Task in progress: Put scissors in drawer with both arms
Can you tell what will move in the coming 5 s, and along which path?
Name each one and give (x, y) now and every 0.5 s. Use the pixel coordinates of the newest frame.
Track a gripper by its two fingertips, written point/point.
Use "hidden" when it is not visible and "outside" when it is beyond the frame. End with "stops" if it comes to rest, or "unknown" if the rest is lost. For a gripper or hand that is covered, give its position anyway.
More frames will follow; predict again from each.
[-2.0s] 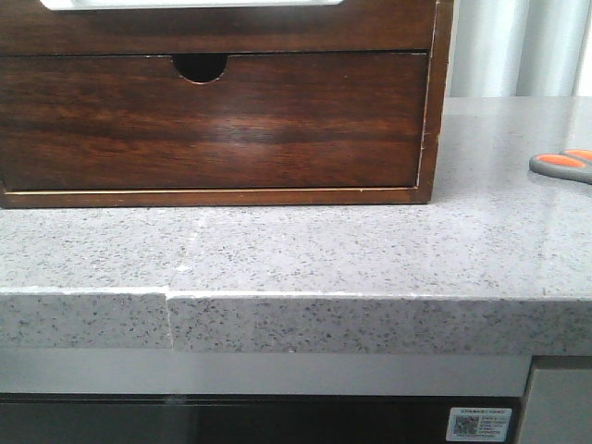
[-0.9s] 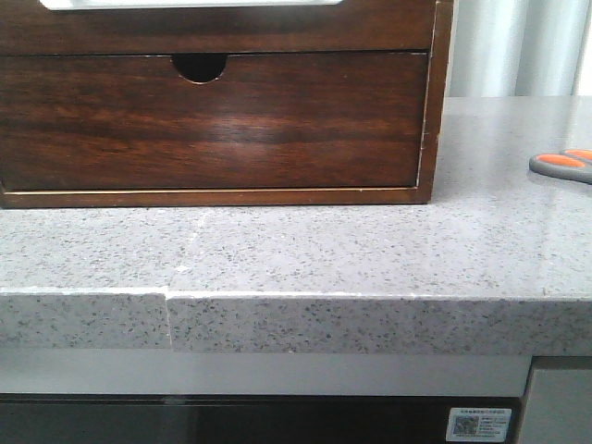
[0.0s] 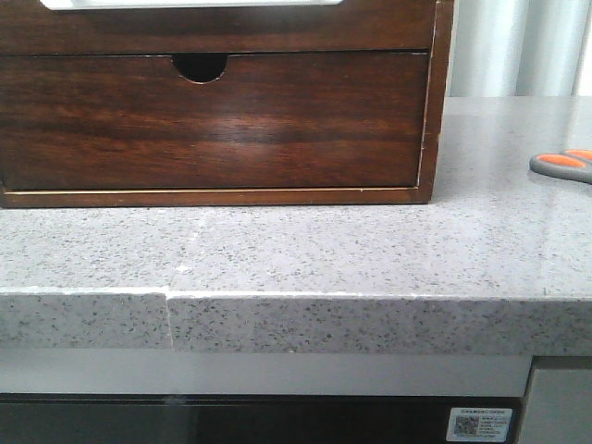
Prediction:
dark wooden drawer with white handle: (215, 26) (215, 26) (215, 26) (215, 26) (215, 26) (219, 26) (219, 26) (230, 31) (248, 38) (261, 48) (266, 51)
left gripper: outside outside outside outside outside (119, 8)/(112, 0) (101, 5)/(97, 0) outside outside outside outside

